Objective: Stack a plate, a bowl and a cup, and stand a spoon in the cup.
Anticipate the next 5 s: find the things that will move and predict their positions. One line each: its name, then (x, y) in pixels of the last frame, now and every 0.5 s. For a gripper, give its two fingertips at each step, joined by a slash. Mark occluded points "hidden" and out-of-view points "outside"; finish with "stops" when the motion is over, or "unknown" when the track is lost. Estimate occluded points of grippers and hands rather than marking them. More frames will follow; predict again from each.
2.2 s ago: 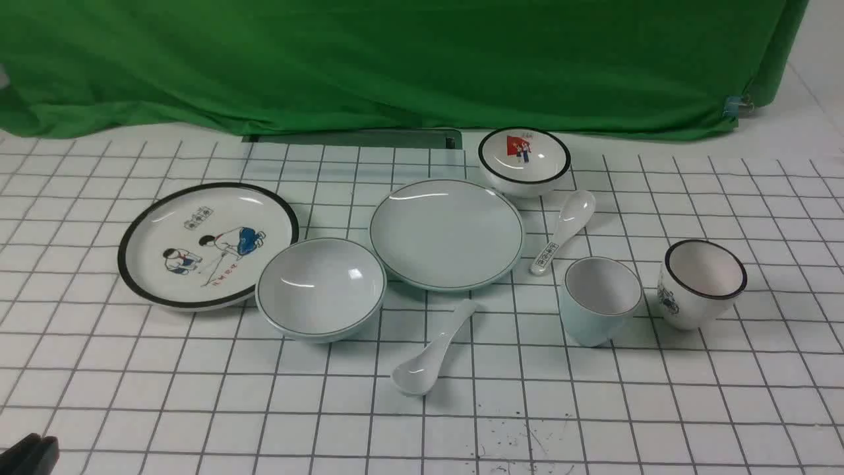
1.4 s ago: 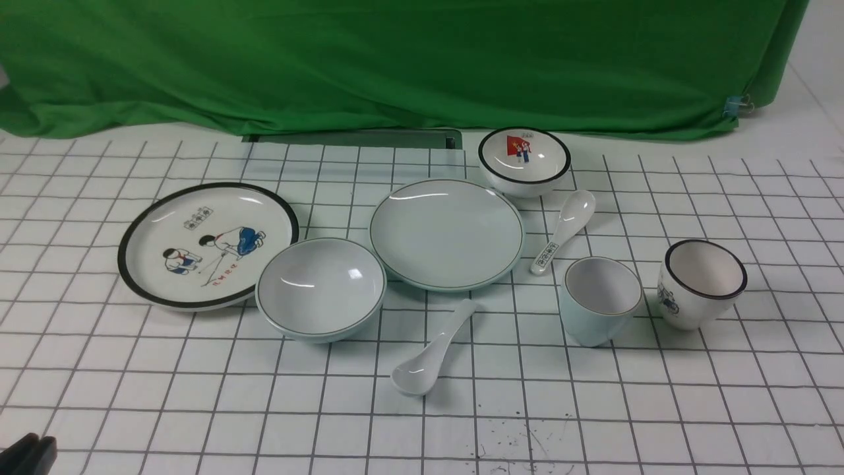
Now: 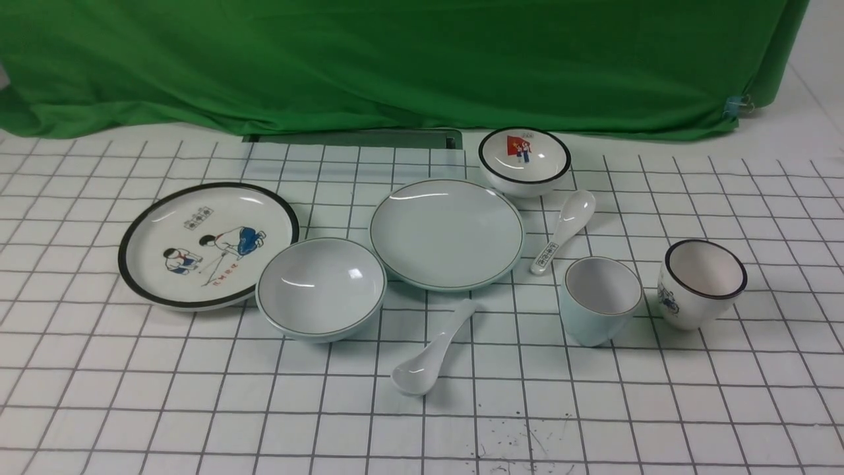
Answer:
pale blue bowl: (320, 290) (320, 290) (319, 290) (342, 296) (442, 207) (444, 214) stops
pale blue cup: (600, 301) (600, 301) (600, 301) (600, 301) (600, 301) (600, 301) (600, 301) (569, 250) (494, 199) (454, 198) (452, 203)
robot's left gripper: outside (170, 251)/(174, 251) (241, 276)/(283, 285) (287, 283)/(293, 284) (396, 192)/(397, 192) (398, 201)/(410, 203) (356, 87)/(405, 97) (333, 215)/(364, 223) (333, 255)/(361, 263) (347, 253)/(375, 259) (407, 316)/(434, 328)
robot's right gripper: outside outside (731, 390)/(732, 389) (714, 389)/(716, 387) (705, 371)/(709, 368) (694, 375)/(710, 366) (598, 259)/(626, 238) (600, 273)/(606, 268) (485, 142)/(491, 138) (469, 170)/(476, 166) (465, 194)/(480, 186)

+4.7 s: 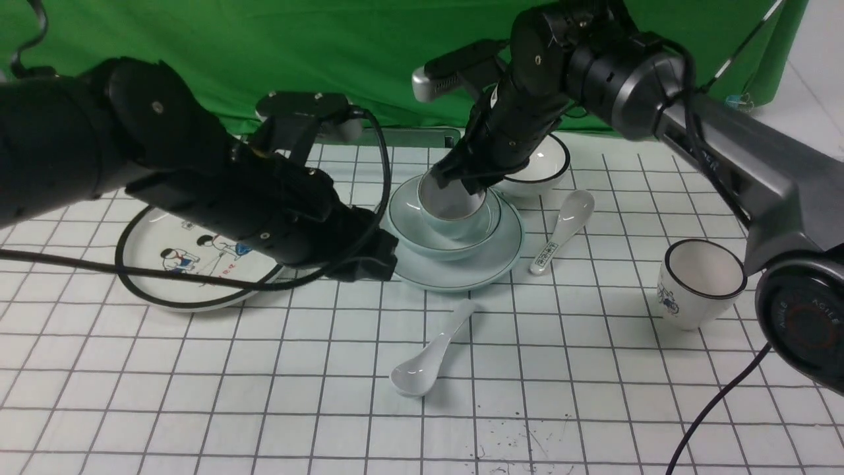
plain white ceramic spoon: (433, 351) (433, 351) (433, 351) (434, 131) (466, 112) (472, 127) (475, 133) (450, 166) (460, 166) stops
robot's left gripper: (365, 262)/(393, 270) (413, 326)/(447, 348) (435, 335)/(456, 354) (462, 132)/(475, 139) (469, 87)/(481, 91) (485, 102)/(497, 107) (483, 109)/(494, 114) (447, 127)/(476, 140) (345, 44)/(350, 46) (118, 15)/(118, 15) outside
robot's right gripper: (467, 186)/(477, 181) (459, 190)/(491, 174) (528, 27)/(580, 3) (619, 9)/outside (649, 144)/(705, 108) (647, 149)/(702, 113) (648, 149)/(702, 113) (660, 155)/(715, 119) outside (805, 361)/(806, 360) (763, 451)/(768, 447)

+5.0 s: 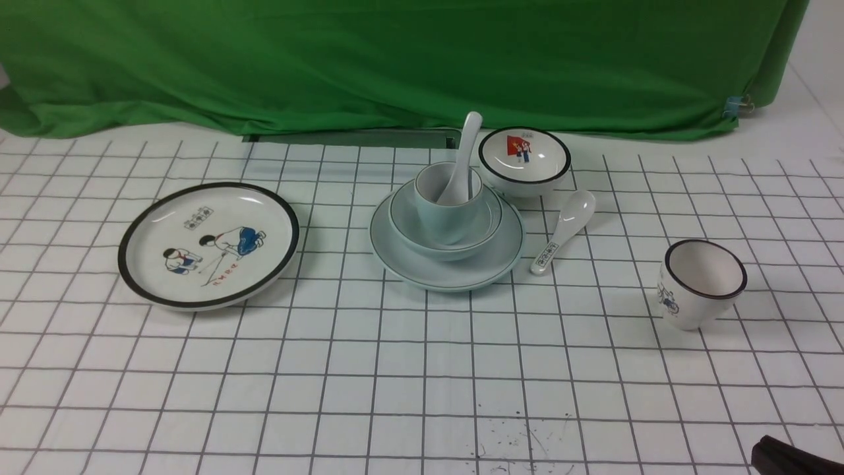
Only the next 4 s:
robot's left gripper: outside outside outside outside (27, 426)/(28, 426) (22, 433)/(23, 433) stops
robot's right gripper: (763, 451)/(768, 447) outside outside outside outside outside outside outside outside

